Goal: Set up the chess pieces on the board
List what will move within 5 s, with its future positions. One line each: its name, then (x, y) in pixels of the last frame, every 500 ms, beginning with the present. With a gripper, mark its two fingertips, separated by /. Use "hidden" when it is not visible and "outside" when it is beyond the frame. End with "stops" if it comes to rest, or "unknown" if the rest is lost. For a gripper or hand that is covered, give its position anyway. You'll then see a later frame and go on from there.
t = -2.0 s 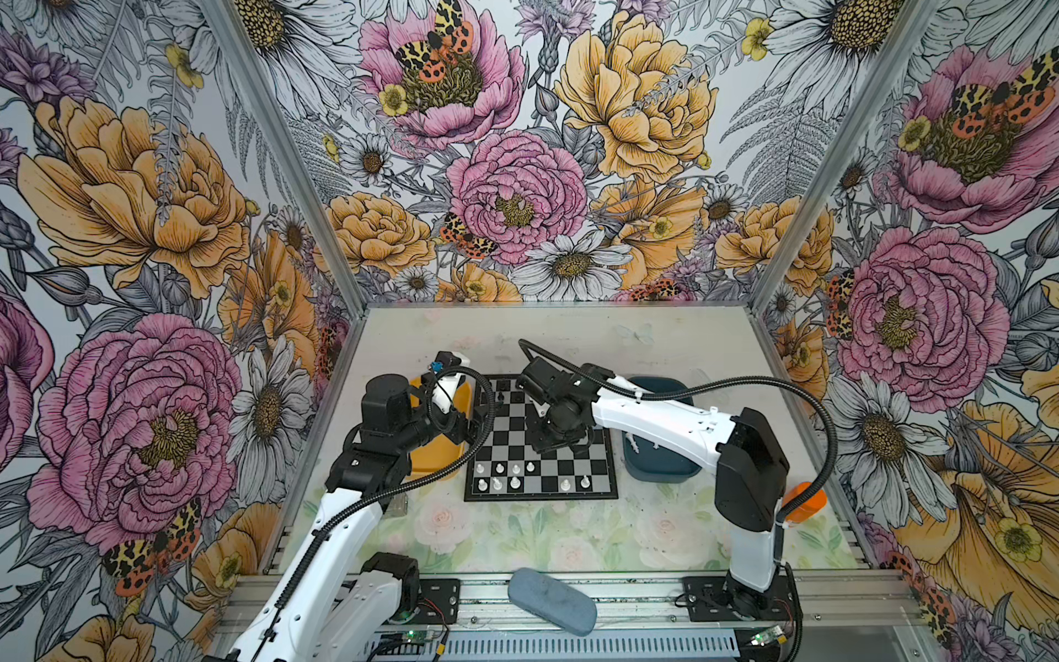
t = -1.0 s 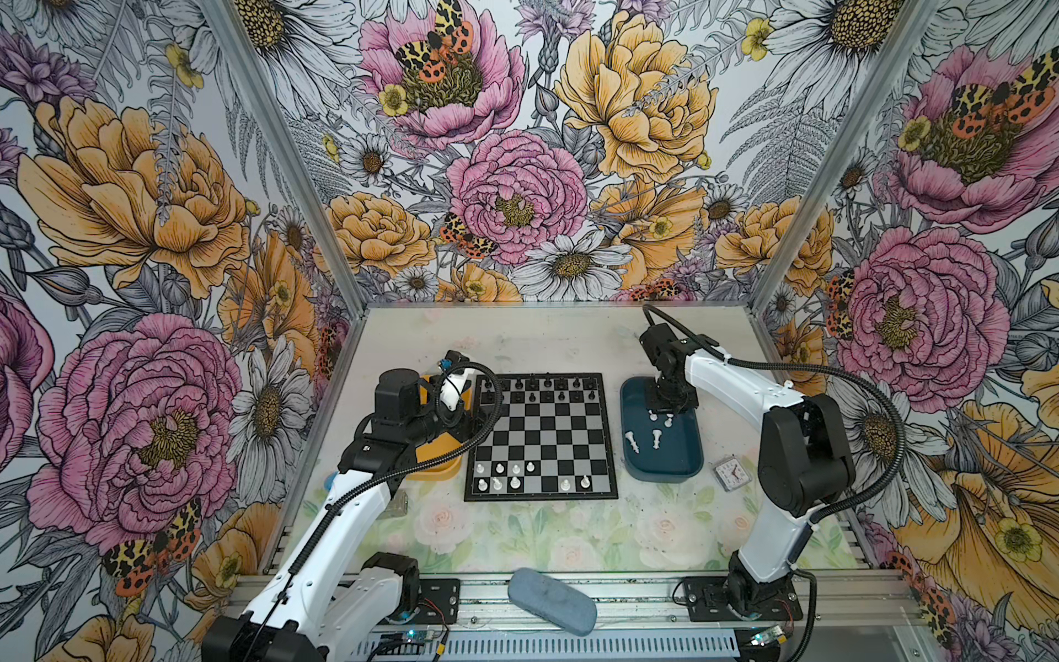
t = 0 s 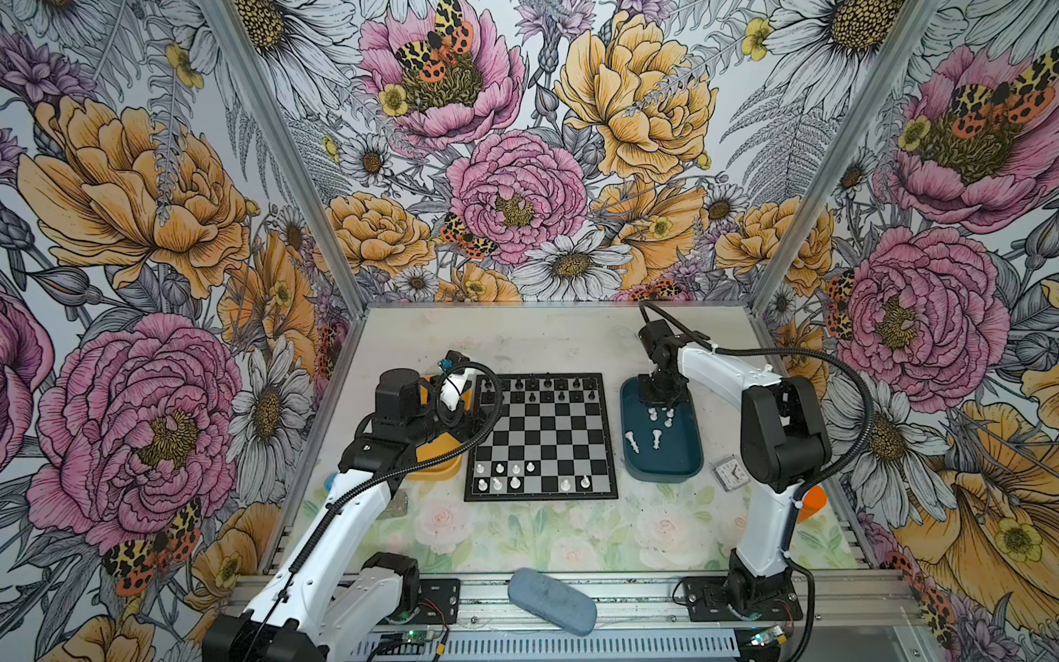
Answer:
robot's right gripper: (651, 405)/(661, 405) (650, 405)/(658, 405) (651, 407)/(656, 407) (653, 408)/(654, 407) (654, 400)/(655, 400) (608, 395)/(610, 394) (557, 438)/(558, 438) (548, 453)/(549, 453) (549, 464)/(551, 464) stops

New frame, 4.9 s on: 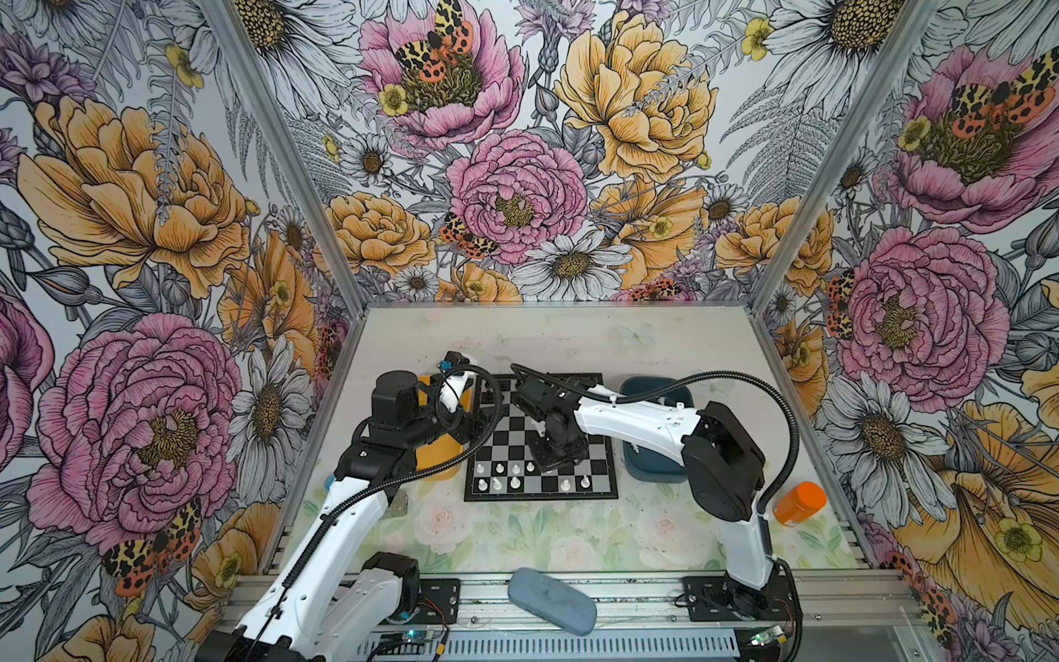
robot's right gripper: (549, 467)/(551, 466) (544, 468)/(558, 463) (608, 405)/(622, 404) (657, 410)/(666, 410) (654, 412)/(662, 412) (654, 415)/(661, 415) (655, 415)/(661, 415) (653, 413)/(660, 413) (655, 414)/(657, 414) (647, 403)/(649, 403) (589, 423)/(591, 422)

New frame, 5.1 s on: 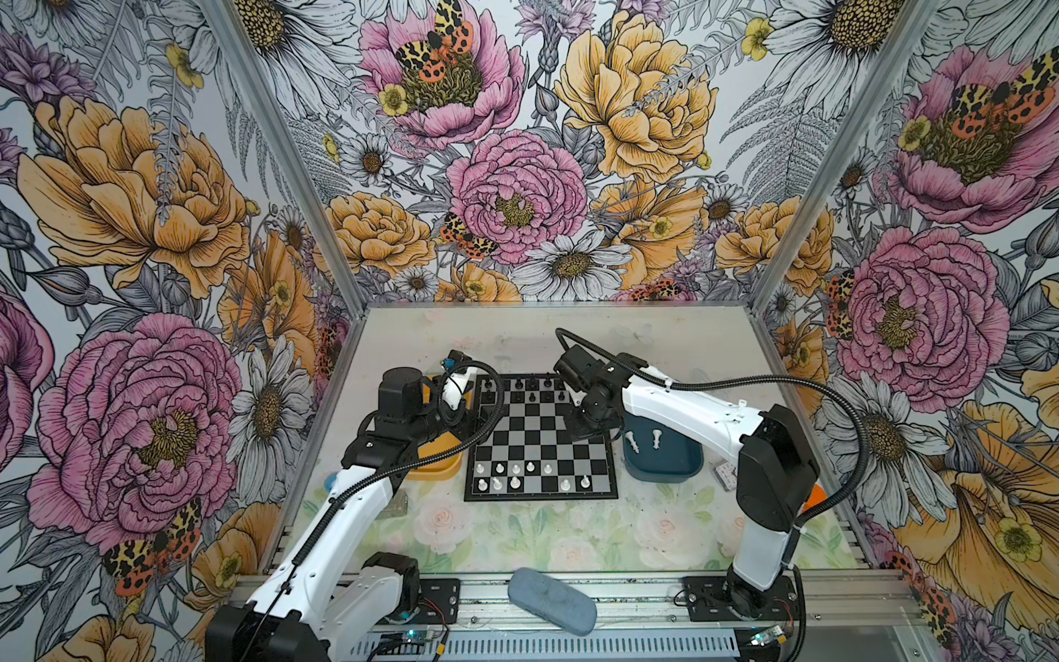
robot's right gripper: (580, 432)/(582, 432) (562, 457)/(564, 457) (568, 467)/(570, 466) (568, 467)/(570, 466) (568, 466)/(570, 465) (567, 465)/(570, 464) (563, 464)/(574, 461) (603, 419)/(615, 419) (663, 415)/(673, 415) stops

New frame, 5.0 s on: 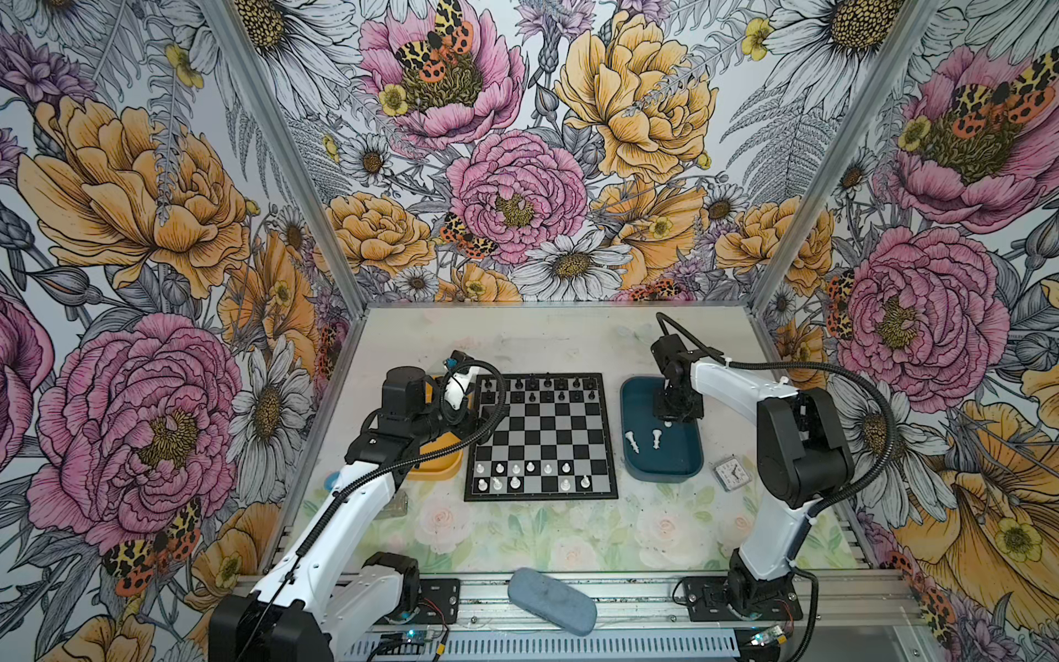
white pawn: (668, 422) (668, 422) hidden hidden hidden (585, 466) stops
robot's right gripper: (669, 418)/(677, 419) (669, 420)/(672, 420) (663, 413)/(665, 413) (604, 430)/(606, 430) (585, 454)/(587, 453) (583, 462)/(585, 462) (584, 465)/(586, 465) (580, 465)/(588, 464) (582, 455)/(593, 454) (642, 412)/(655, 413) (670, 415)/(683, 415)

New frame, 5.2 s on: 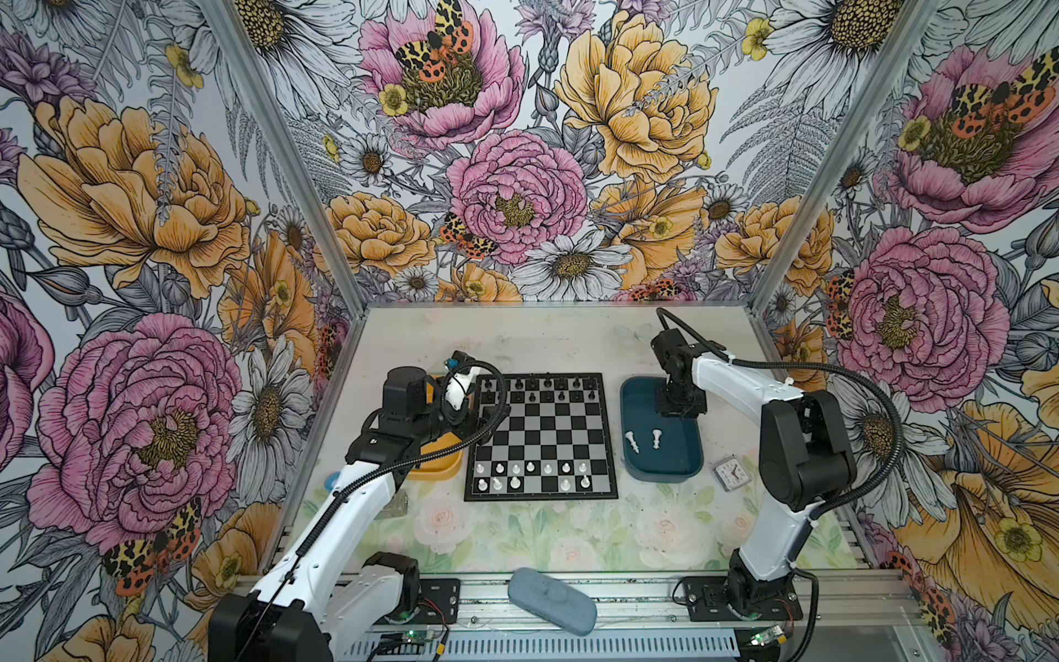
white pawn: (670, 414) (670, 414) (670, 414) (670, 414) (669, 411) hidden hidden hidden (601, 464) stops
robot's right gripper: (670, 414)/(683, 415) (672, 411)/(679, 411) (670, 409)/(677, 410) (671, 409)/(676, 409) (671, 408)/(673, 408) (648, 395)/(650, 395) (605, 431)/(607, 431) (601, 453)/(604, 453) (599, 459)/(601, 459) stops

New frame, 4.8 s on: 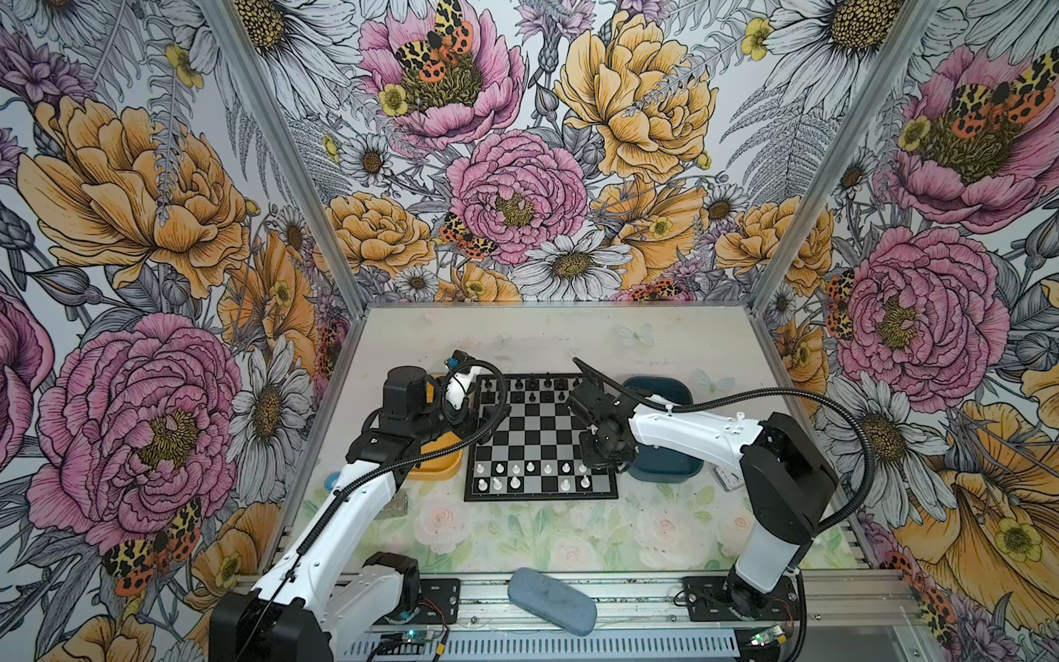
robot's left gripper: (477, 387)/(509, 409) (477, 385)/(509, 408) (478, 385)/(510, 408) (481, 384)/(512, 406) (483, 384)/(513, 406) (483, 384)/(513, 406) (483, 384)/(513, 406) (483, 384)/(513, 406) (483, 384)/(513, 406) (487, 372)/(518, 394) (524, 358)/(555, 384)
robot's right gripper: (596, 462)/(602, 461) (592, 456)/(606, 455) (634, 398)/(651, 399) (660, 400)/(676, 398) (657, 404)/(673, 401) (656, 403)/(672, 401) (655, 403)/(667, 401) (656, 403)/(665, 401) (657, 402)/(663, 402) (655, 391)/(661, 391) (645, 360)/(650, 362)

